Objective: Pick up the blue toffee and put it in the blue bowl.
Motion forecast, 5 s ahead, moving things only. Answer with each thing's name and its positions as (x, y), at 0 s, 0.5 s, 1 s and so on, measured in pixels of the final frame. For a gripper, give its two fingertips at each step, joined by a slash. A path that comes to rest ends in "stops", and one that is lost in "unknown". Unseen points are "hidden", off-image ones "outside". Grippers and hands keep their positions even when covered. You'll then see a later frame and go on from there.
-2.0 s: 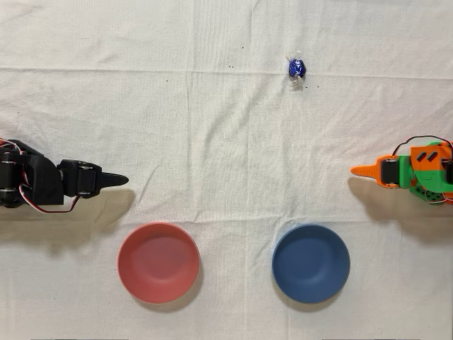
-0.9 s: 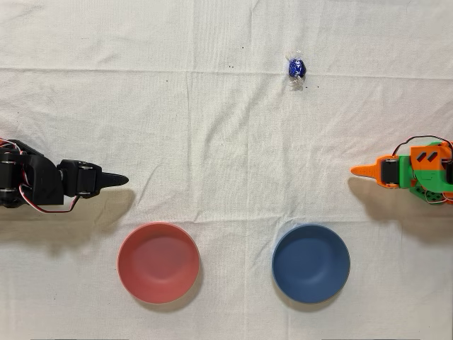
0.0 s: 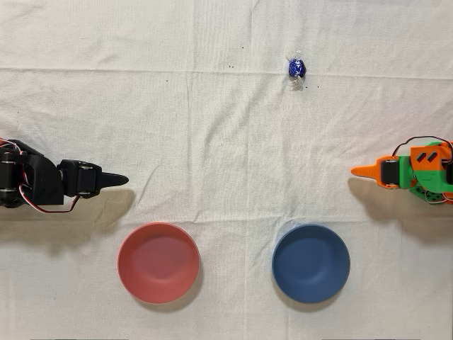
gripper: (351, 172)/(351, 172) (354, 163)/(354, 163) (360, 127)/(360, 127) (351, 86)/(350, 85) (345, 75)/(333, 64) (332, 76)/(315, 64) (317, 69)/(301, 56) (309, 69)/(293, 56) (306, 71)/(290, 58) (306, 76)/(289, 63) (306, 79)/(290, 68)

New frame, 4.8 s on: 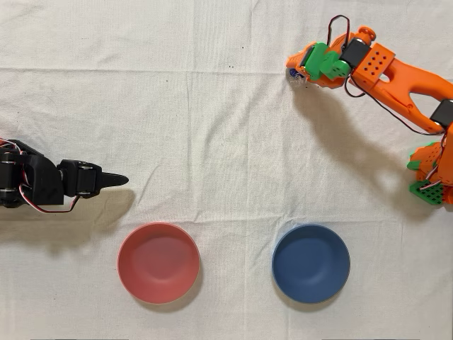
blue wrapped toffee: (297, 69) (297, 68) (297, 79) (296, 97) (296, 126) (303, 198) (317, 257) (321, 262) (312, 254) (304, 254) (297, 249)
gripper: (306, 80)/(290, 67) (304, 77)/(289, 66) (304, 77)/(294, 70) (307, 89)/(296, 83) (301, 134)/(289, 131) (306, 203)/(295, 206) (325, 269)/(316, 279) (326, 260)/(317, 268) (318, 253)/(309, 260) (315, 252)/(302, 262) (316, 245)/(299, 257)

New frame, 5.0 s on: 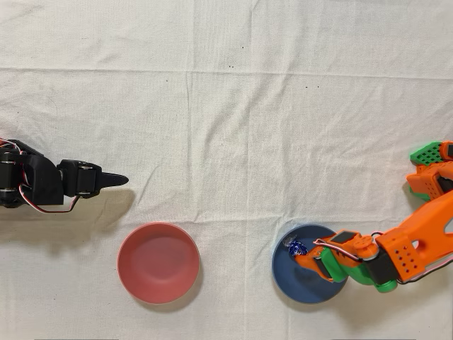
gripper: (316, 245)/(299, 257) (314, 214)/(308, 217) (326, 183)/(326, 183) (339, 174)/(339, 174) (345, 171)/(345, 171) (342, 172)/(342, 172) (347, 173)/(347, 173) stops

